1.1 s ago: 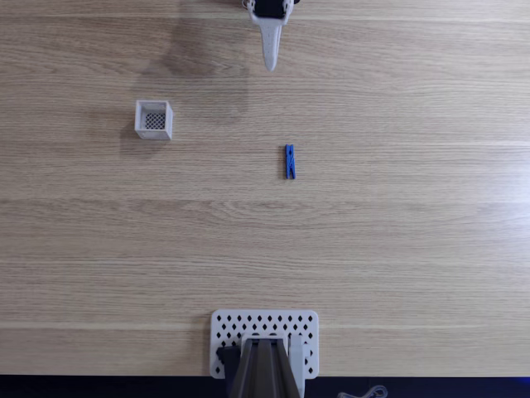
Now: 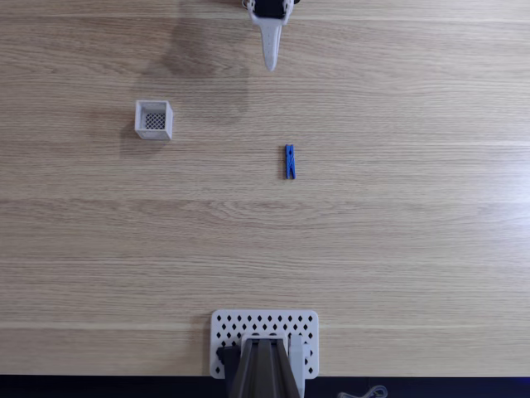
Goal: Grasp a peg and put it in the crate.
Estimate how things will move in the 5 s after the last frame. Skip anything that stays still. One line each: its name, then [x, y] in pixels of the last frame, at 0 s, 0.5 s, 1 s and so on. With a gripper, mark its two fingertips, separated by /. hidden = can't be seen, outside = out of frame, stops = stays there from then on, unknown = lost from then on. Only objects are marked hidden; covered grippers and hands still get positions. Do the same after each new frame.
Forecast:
blue clothes peg: [290, 162] [290, 162] [290, 162] [290, 162] [290, 162] [290, 162] [290, 162] [288, 162] [286, 162] [254, 159] [181, 138]
gripper: [271, 69]/[271, 69] [270, 68]/[270, 68] [268, 76]/[268, 76] [271, 125]/[271, 125] [289, 143]/[294, 143] [286, 144]/[305, 141] [283, 154]/[302, 152] [283, 154]/[301, 151] [283, 152]/[286, 152] [259, 158]/[263, 158] [186, 126]/[190, 127]

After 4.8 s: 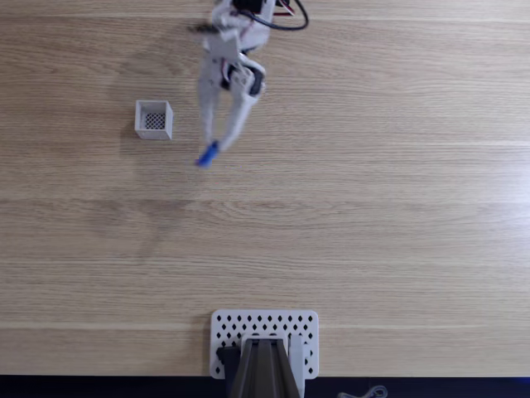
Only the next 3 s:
blue clothes peg: [208, 154] [140, 114] [138, 116] [135, 115] [145, 123] [161, 114] [161, 114]
gripper: [214, 143]/[218, 144] [156, 109]/[159, 110] [156, 115]/[160, 116] [145, 109]/[148, 110] [145, 109]/[154, 115] [146, 108]/[146, 109] [238, 121]/[238, 121]

